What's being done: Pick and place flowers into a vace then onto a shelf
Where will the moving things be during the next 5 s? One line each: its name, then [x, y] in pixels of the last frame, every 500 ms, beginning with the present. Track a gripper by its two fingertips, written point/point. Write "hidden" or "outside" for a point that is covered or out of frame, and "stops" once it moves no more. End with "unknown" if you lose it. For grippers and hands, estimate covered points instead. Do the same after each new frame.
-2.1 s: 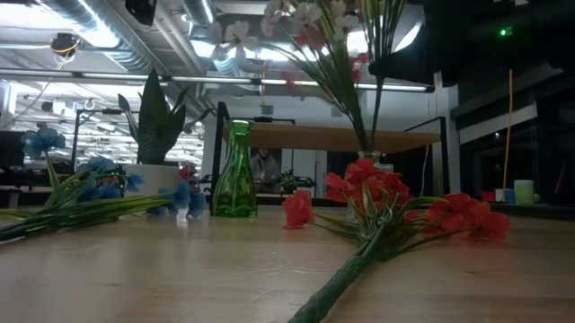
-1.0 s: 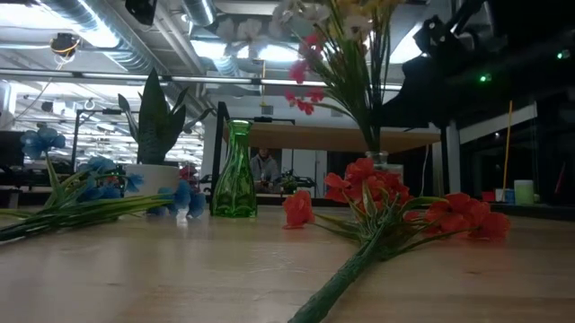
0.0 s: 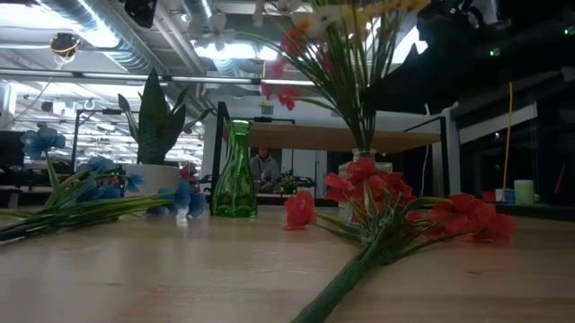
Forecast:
white, yellow and pink flower bouquet: [346, 72] [346, 71] [346, 70] [346, 70] [346, 70] [346, 70] [343, 68] [342, 68] [348, 54] [359, 31] [367, 15]
clear square glass vase: [365, 188] [365, 188] [365, 188] [365, 188] [365, 188] [364, 188] [363, 188] [362, 188] [363, 166] [365, 130] [367, 101]
robot's right gripper: [359, 101]/[365, 109] [371, 100]/[375, 107] [397, 110]/[395, 120] [374, 147]/[376, 151] [358, 156]/[363, 159] [353, 158]/[358, 159] [354, 158]/[357, 159] [355, 159]/[357, 160] [351, 132]/[354, 134] [359, 95]/[361, 99] [361, 67]/[363, 72]

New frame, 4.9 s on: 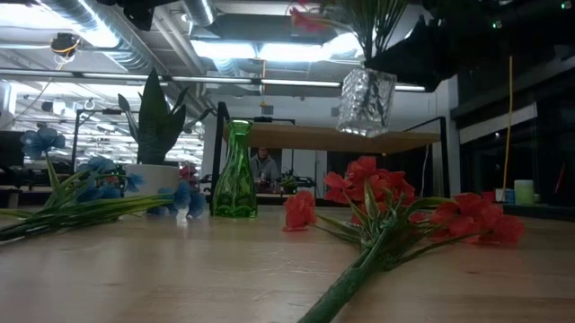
white, yellow and pink flower bouquet: [367, 13] [367, 23] [366, 33] [366, 44] [366, 45] [366, 47] [367, 48] [365, 48] [365, 47] [363, 45] [360, 45]
clear square glass vase: [367, 100] [370, 103] [374, 105] [377, 108] [377, 110] [377, 113] [377, 116] [375, 115] [375, 115] [373, 114] [369, 113]
robot's left gripper: outside outside outside outside outside [192, 1]/[192, 0] outside outside [192, 1]/[192, 1] stops
robot's right gripper: [364, 70]/[365, 75] [346, 39]/[351, 44] [359, 62]/[366, 65] [369, 92]/[377, 93] [371, 95]/[380, 96] [372, 97]/[380, 98] [369, 107]/[377, 107] [365, 107]/[377, 109] [365, 106]/[376, 108] [363, 106]/[378, 108] [361, 101]/[379, 104]

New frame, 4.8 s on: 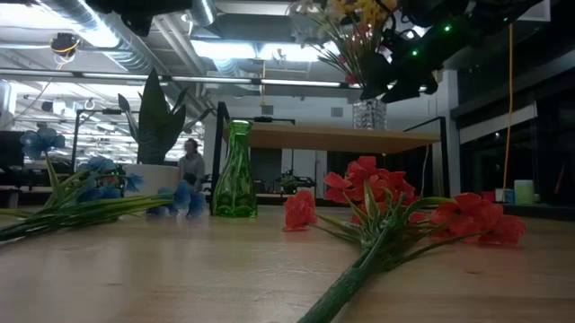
robot's left gripper: [192, 3]/[192, 3] [192, 4]/[191, 4] [192, 4]/[191, 4] [191, 4]/[191, 4] [191, 5]/[191, 5] [191, 6]/[191, 5] [191, 6]/[191, 5] [191, 6]/[191, 6] [204, 47]/[204, 47] [232, 30]/[232, 30] [167, 33]/[167, 33]
robot's right gripper: [360, 105]/[379, 107] [365, 100]/[384, 104] [360, 96]/[377, 101] [362, 83]/[378, 90] [366, 71]/[379, 80] [386, 52]/[395, 64] [402, 57]/[403, 65] [400, 87]/[400, 87] [407, 93]/[407, 93] [409, 98]/[408, 98] [414, 111]/[414, 111]

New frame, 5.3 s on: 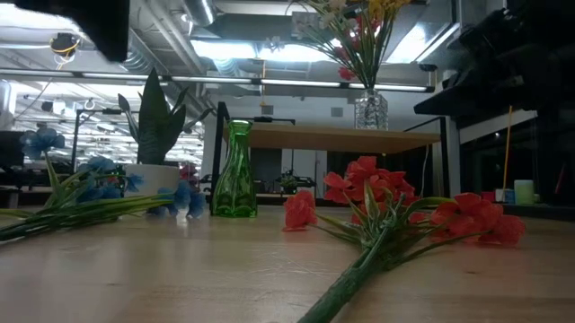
blue flower bouquet: [79, 199] [79, 199] [79, 200] [78, 202] [78, 202] [83, 199] [109, 183] [164, 54] [195, 6] [234, 2] [278, 2]
robot's left gripper: [120, 64]/[121, 64] [54, 126]/[67, 124] [29, 166]/[68, 168] [26, 186]/[70, 189] [23, 233]/[69, 232] [31, 237]/[63, 238] [48, 210]/[51, 210] [159, 67]/[161, 66] [208, 0]/outside [231, 15]/[232, 15] outside
robot's right gripper: [414, 111]/[414, 111] [416, 115]/[415, 115] [416, 115]/[415, 115] [416, 116]/[415, 116] [420, 116]/[419, 116] [420, 116]/[419, 116] [420, 116]/[419, 116] [420, 118]/[419, 118] [421, 118]/[420, 119] [420, 118]/[419, 118] [413, 97]/[412, 97]

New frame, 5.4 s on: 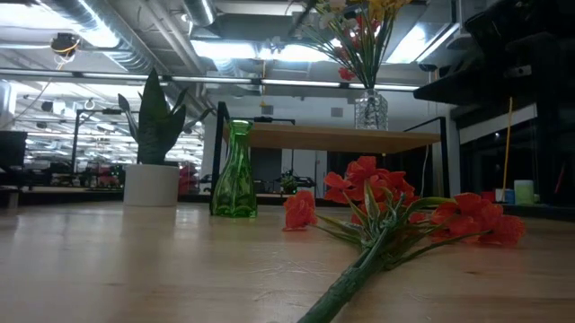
blue flower bouquet: [313, 2] [294, 2] [275, 2] [259, 4] [258, 14] [262, 30] [261, 36] [250, 51] [225, 56] [228, 60] [232, 65]
robot's left gripper: outside outside outside [260, 18]/[261, 17] [258, 32]/[259, 32] [266, 61]/[266, 61] [264, 61]/[266, 60] [251, 81]/[254, 80] [233, 84]/[241, 80] [226, 102]/[238, 98] [205, 78]/[217, 72]
robot's right gripper: [414, 96]/[413, 96] [414, 96]/[413, 96] [414, 97]/[413, 98] [414, 97]/[413, 98] [415, 102]/[415, 102] [416, 105]/[415, 105] stops

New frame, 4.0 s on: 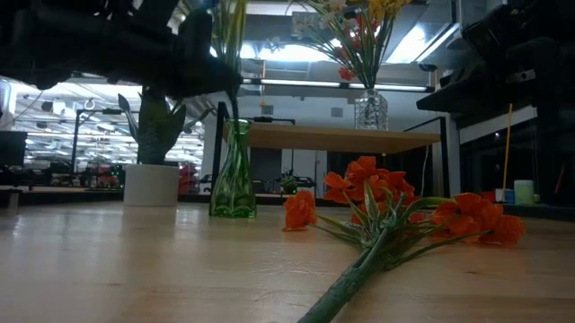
blue flower bouquet: [225, 56] [228, 60] [232, 65] stops
robot's left gripper: [233, 84]/[241, 80] [226, 102]/[238, 98] [205, 78]/[217, 72] outside outside [194, 69]/[203, 42] outside outside outside outside outside

